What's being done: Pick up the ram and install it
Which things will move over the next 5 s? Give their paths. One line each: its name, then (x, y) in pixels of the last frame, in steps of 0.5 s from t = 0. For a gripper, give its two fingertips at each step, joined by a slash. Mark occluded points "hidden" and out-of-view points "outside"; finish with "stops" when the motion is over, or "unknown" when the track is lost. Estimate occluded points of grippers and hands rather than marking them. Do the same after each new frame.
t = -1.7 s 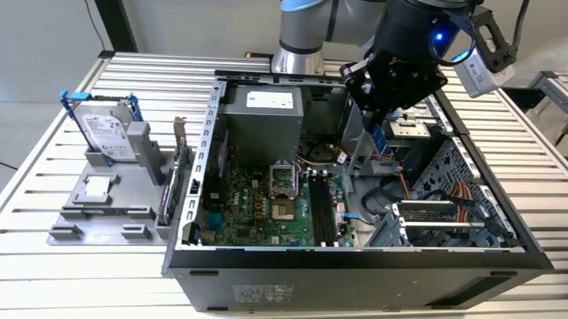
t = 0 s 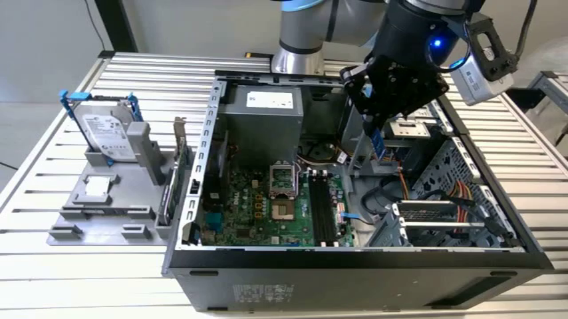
gripper: (371, 131)/(371, 131) (370, 133)/(370, 133) (370, 134)/(370, 134) (370, 136)/(370, 136) (368, 137)/(368, 137) (368, 137)/(368, 137) (368, 138)/(368, 138) (368, 138)/(368, 138) stops

